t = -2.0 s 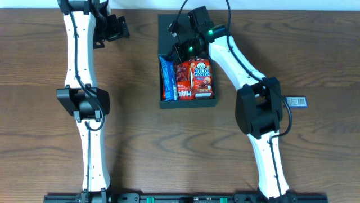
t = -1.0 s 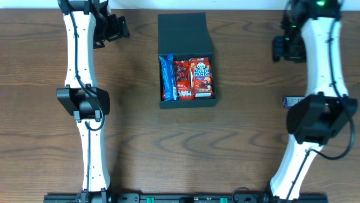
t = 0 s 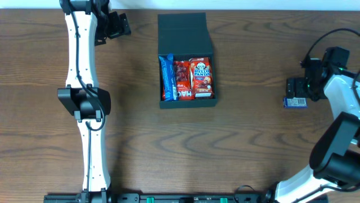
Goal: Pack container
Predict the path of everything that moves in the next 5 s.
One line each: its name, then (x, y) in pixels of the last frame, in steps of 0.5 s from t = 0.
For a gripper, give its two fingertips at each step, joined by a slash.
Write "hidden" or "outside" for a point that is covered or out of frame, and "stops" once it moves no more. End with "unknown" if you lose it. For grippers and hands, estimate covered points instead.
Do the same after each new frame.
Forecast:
small blue packet with barcode: (295, 102) (295, 102) (295, 102) (295, 102) (293, 103) (295, 98) hidden hidden hidden hidden (183, 71)
robot's left gripper: (107, 41)/(130, 33) (108, 41)/(130, 33) (108, 41)/(131, 33) (108, 41)/(131, 33) (108, 41)/(131, 33) (108, 41)/(131, 33) (108, 44)/(131, 35) (108, 48)/(131, 40) (105, 48)/(128, 39) (100, 48)/(123, 39) (100, 48)/(123, 39)
robot's right gripper: (287, 91)/(314, 91) (281, 96)/(306, 97) (279, 100)/(304, 101) (279, 102)/(303, 103) (281, 102)/(301, 103) (283, 95)/(303, 97) (257, 59)/(277, 56) (186, 59)/(204, 50) (174, 72)/(193, 67) (173, 69)/(192, 67) (170, 70)/(195, 67)

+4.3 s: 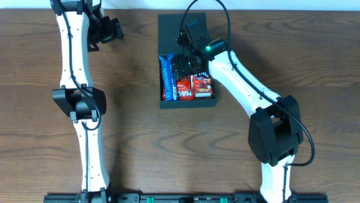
robot's right gripper: (173, 71)/(192, 67) (170, 70)/(195, 67) (172, 60)/(197, 57) (177, 61)/(193, 50) (181, 56)/(181, 56) (179, 68)/(179, 68) (178, 66)/(178, 66) (177, 77)/(189, 63) (177, 75)/(188, 59) (176, 79)/(186, 63) (174, 76)/(181, 64)

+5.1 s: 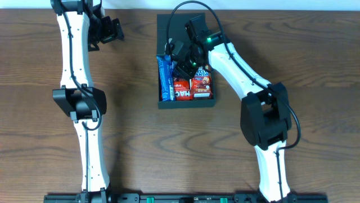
small blue packet with barcode: (181, 72) (181, 70) (181, 70) (182, 71) (182, 73) (185, 74) (186, 74) (186, 74) (185, 76) (185, 78) (187, 71)
robot's left gripper: (100, 48)/(123, 39) (100, 48)/(123, 39) (100, 48)/(123, 39) (100, 48)/(123, 39) (100, 48)/(123, 39) (100, 48)/(123, 39) (132, 38)/(133, 38) (151, 48)/(151, 48) (160, 52)/(160, 51) (160, 59)/(160, 59) (161, 48)/(161, 48)
robot's right gripper: (174, 76)/(181, 64) (175, 74)/(180, 66) (175, 73)/(180, 66) (174, 71)/(181, 68) (176, 74)/(184, 73) (171, 67)/(190, 67) (209, 17)/(209, 17) (215, 40)/(215, 40) (210, 52)/(210, 52) (210, 61)/(210, 61) (210, 51)/(210, 51)

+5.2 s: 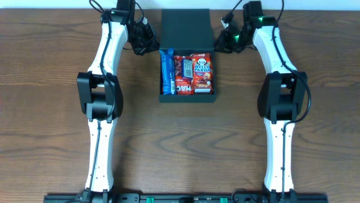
small blue packet with barcode: (187, 68) (188, 61) (187, 56) (186, 59) (186, 62) (185, 64) (185, 64) hidden hidden hidden hidden
dark green box with hinged lid: (187, 56) (188, 50) (187, 44) (186, 44) (186, 46) (187, 47) (187, 49) (185, 63) (184, 72) stops
long blue snack pack: (168, 72) (169, 66) (167, 60) (167, 62) (166, 64) (166, 65) (166, 65) hidden hidden hidden hidden
robot's left gripper: (161, 46)/(161, 46) (161, 38)/(162, 38) (160, 32)/(161, 32) (160, 31)/(160, 31) (162, 27)/(162, 27) (164, 25)/(164, 25) (161, 28)/(161, 27) (159, 40)/(160, 40) (165, 51)/(165, 51) (164, 65)/(164, 66) (166, 68)/(167, 68)
robot's right gripper: (211, 47)/(211, 47) (209, 36)/(209, 36) (207, 28)/(207, 28) (205, 28)/(205, 28) (208, 21)/(208, 21) (206, 21)/(206, 21) (203, 23)/(203, 23) (202, 20)/(202, 20) (232, 15)/(232, 15) (247, 30)/(247, 30) (229, 56)/(229, 56)

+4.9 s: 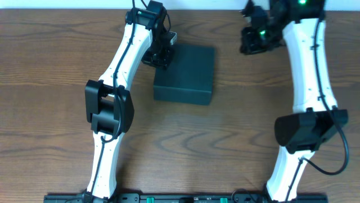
dark green box with hinged lid: (184, 74) (184, 75) (184, 72) (183, 64) (178, 58) (174, 55) (174, 55) (174, 55) (174, 56) (172, 60) (172, 64)
robot's left gripper: (166, 68)/(167, 68) (166, 68)/(166, 68) (164, 67)/(165, 67) (165, 67)/(165, 67) (163, 67)/(164, 67) (163, 66)/(164, 66) (129, 43)/(130, 43) (139, 60)/(140, 60) (142, 57)/(142, 57) (141, 55)/(142, 55) (143, 54)/(143, 54)
robot's right gripper: (237, 51)/(237, 51) (190, 97)/(190, 97) (190, 103)/(190, 103) (192, 89)/(192, 89) (184, 79)/(184, 79) (198, 57)/(198, 57) (237, 32)/(237, 32) (221, 41)/(221, 41) (204, 48)/(204, 48) (198, 56)/(198, 56) (199, 66)/(199, 66)

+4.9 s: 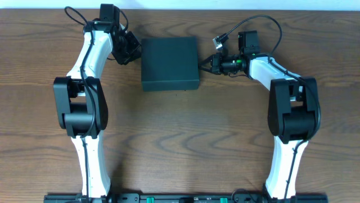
dark green box with hinged lid: (170, 64) (181, 65) (186, 66) stops
robot's left gripper: (142, 54)/(142, 54) (152, 56)/(153, 56) (145, 53)/(145, 52) (113, 34)/(139, 26) (113, 35)/(139, 28) (108, 39)/(135, 32) (104, 32)/(137, 29) (73, 66)/(108, 60) (80, 122)/(110, 117) (85, 136)/(112, 129) (82, 137)/(109, 129)
robot's right gripper: (198, 66)/(198, 66) (218, 54)/(218, 54) (230, 50)/(230, 50) (232, 55)/(255, 54) (232, 58)/(256, 57) stops

